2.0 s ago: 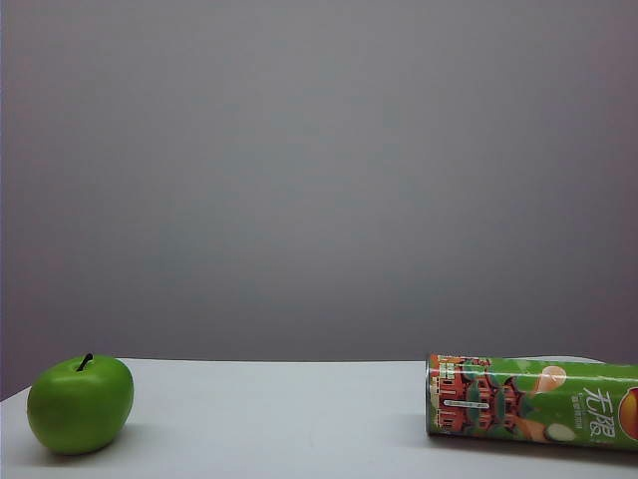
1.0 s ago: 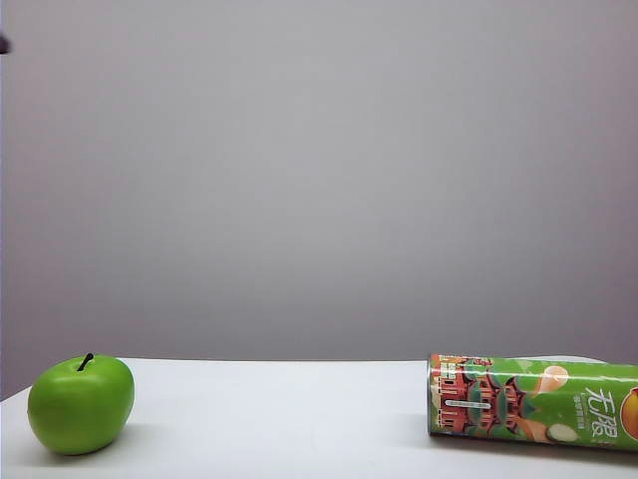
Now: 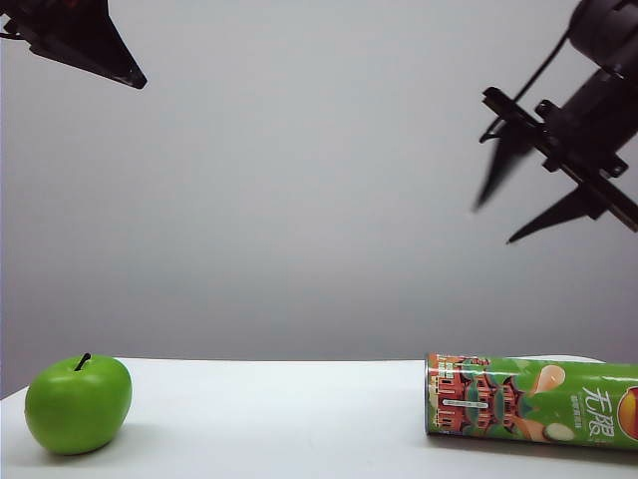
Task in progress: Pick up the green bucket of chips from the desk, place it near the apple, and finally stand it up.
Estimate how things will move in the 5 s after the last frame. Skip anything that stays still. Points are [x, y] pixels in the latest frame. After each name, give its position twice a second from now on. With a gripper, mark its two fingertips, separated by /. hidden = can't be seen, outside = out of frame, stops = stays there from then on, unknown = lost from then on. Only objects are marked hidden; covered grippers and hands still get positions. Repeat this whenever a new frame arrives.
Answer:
green chips can with yellow lid: [558, 403] [558, 403] [558, 403] [558, 403] [557, 404] [557, 405] [534, 382] [446, 299] [344, 250] [255, 260] [223, 303]
robot's left gripper: [143, 84]/[144, 84] [142, 84]/[143, 84] [143, 88]/[144, 87] [141, 94]/[141, 94] [140, 94]/[141, 94] [137, 98]/[138, 98] [136, 100]/[137, 100] [138, 98]/[138, 98] [151, 77]/[157, 74] [143, 107]/[149, 103] [139, 77]/[145, 72]
robot's right gripper: [470, 210]/[503, 242] [483, 233]/[541, 285] [514, 287]/[560, 338] [518, 322]/[563, 374] [526, 372]/[573, 427] [554, 415]/[607, 467] [528, 375]/[578, 403] [433, 285]/[475, 304] [277, 177]/[317, 184] [210, 235]/[254, 240] [183, 274]/[230, 281]

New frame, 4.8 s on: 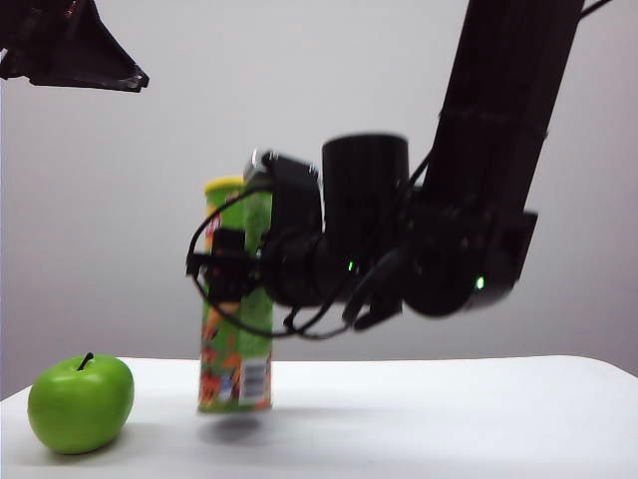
green chips can with yellow lid: [237, 295] [206, 314] [207, 321] [210, 323] stops
robot's left gripper: [138, 87]/[144, 83] [140, 76]/[146, 71] [140, 77]/[146, 72] [140, 77]/[146, 72] [140, 78]/[145, 73] [70, 10]/[77, 4] outside outside outside outside outside
robot's right gripper: [199, 267]/[244, 273] [166, 284]/[215, 287] [150, 296]/[226, 298] [153, 290]/[230, 297] [179, 277]/[259, 294] [216, 171]/[303, 207] outside/[494, 42] outside/[619, 18] outside outside outside

